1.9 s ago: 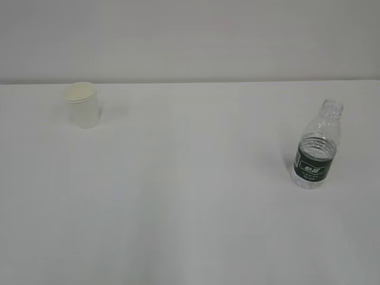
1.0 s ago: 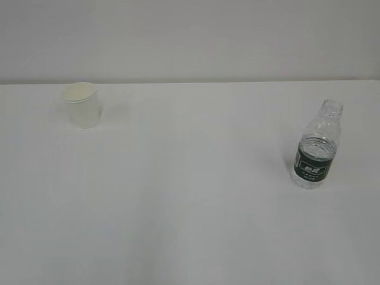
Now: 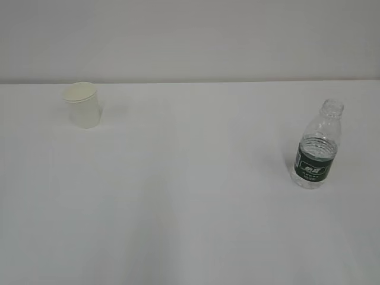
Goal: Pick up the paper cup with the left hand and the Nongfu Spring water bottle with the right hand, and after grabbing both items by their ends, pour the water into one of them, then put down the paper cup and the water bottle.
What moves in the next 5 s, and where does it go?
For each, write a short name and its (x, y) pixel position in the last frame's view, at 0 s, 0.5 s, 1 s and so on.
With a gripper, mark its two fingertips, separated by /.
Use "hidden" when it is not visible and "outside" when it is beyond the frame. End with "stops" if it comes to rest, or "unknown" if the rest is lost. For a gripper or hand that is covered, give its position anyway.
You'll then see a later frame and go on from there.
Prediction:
robot's left gripper: outside outside outside outside (7, 84)/(36, 84) (22, 127)/(49, 129) (27, 137)/(56, 140) (19, 136)/(51, 138) stops
robot's right gripper: outside outside outside outside outside (348, 139)/outside (323, 182)/(360, 176) (311, 169)/(347, 165) (299, 165)/(332, 162) (291, 159)/(322, 157) (291, 157)/(321, 154)

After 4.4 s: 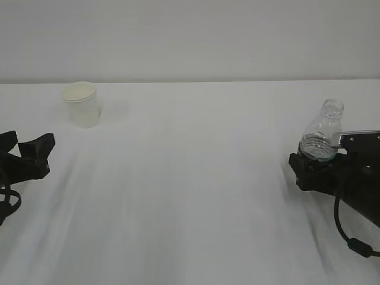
clear water bottle with green label: (318, 146) (319, 145) (320, 144) (321, 143) (321, 144) (325, 147) (332, 146) (339, 145) (346, 144) stops
robot's left gripper: (19, 136)/(50, 138) (19, 136)/(50, 138) (19, 136)/(50, 138) (19, 136)/(50, 138) (19, 136)/(50, 138) (19, 136)/(50, 138) (22, 129)/(53, 131) (29, 120)/(67, 121) (61, 130)/(94, 131) (62, 128)/(93, 127) (63, 118)/(92, 117)
robot's right gripper: (291, 160)/(323, 158) (290, 157)/(321, 154) (292, 157)/(318, 155) (294, 156)/(316, 154) (294, 157)/(316, 154) (296, 160)/(318, 156) (313, 160)/(337, 155) (315, 158)/(340, 153) stops

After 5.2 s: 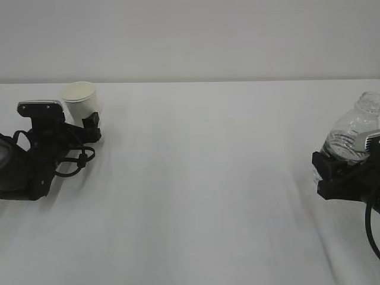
white paper cup: (83, 105) (83, 105) (84, 104) (84, 104) (84, 102) (84, 100) (85, 99) (95, 107) (121, 124) (180, 151) (215, 165)
robot's left gripper: (68, 117)/(97, 116) (74, 99)/(102, 100) (76, 98)/(103, 99) (79, 106)/(104, 107) (80, 106)/(104, 107) (82, 106)/(102, 106) (79, 99)/(99, 99) (89, 101)/(107, 106) (119, 125)/(133, 133) (188, 149)/(200, 163) (220, 163)/(232, 179)

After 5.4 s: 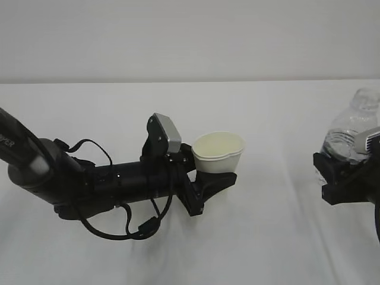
white paper cup: (217, 165) (228, 170) (239, 173) (241, 171) (243, 169) (259, 171) (264, 172) (265, 176) (266, 178) (266, 179) (268, 181)
clear water bottle with green label: (346, 143) (352, 138) (357, 132) (352, 128) (350, 130) (349, 132) (348, 134) (347, 135) (346, 133) (344, 132) (341, 136)
robot's left gripper: (222, 162)/(234, 179) (239, 174)/(252, 193) (242, 169)/(255, 188) (244, 166)/(257, 185) (247, 167)/(260, 185) (265, 168)/(278, 188) (269, 170)/(282, 190) (271, 177)/(284, 197) (271, 178)/(284, 198) (271, 178)/(284, 199) (274, 180)/(286, 202)
robot's right gripper: (316, 160)/(340, 151) (327, 153)/(353, 144) (328, 152)/(353, 143) (328, 150)/(352, 136) (330, 153)/(351, 135) (331, 154)/(351, 134) (334, 157)/(350, 133) (338, 156)/(353, 131) (339, 152)/(352, 126) (340, 143)/(351, 116) (339, 146)/(348, 118)

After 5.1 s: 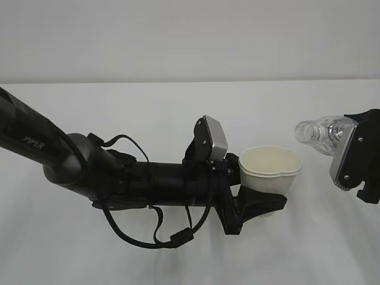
white paper cup: (268, 181) (271, 182) (271, 182) (275, 185) (278, 188) (279, 187) (278, 183) (276, 185) (275, 188) (276, 188) (278, 191)
clear water bottle with green label: (341, 137) (338, 129) (335, 131) (335, 130) (335, 130) (335, 129) (335, 128) (335, 126) stops
robot's left gripper: (274, 181)/(286, 203) (277, 181)/(288, 203) (277, 182)/(288, 204) (279, 183)/(289, 206) (287, 192)/(297, 216) (285, 186)/(297, 209) (284, 181)/(297, 203) (282, 186)/(294, 208) (281, 188)/(293, 209) (282, 188)/(294, 209) (285, 192)/(297, 214)
robot's right gripper: (338, 148)/(346, 120) (335, 137)/(344, 109) (334, 137)/(340, 110) (334, 137)/(339, 109) (336, 134)/(342, 106) (336, 132)/(341, 105) (336, 130)/(341, 103) (337, 128)/(341, 101) (336, 124)/(341, 97) (334, 125)/(338, 98) (334, 125)/(338, 98)

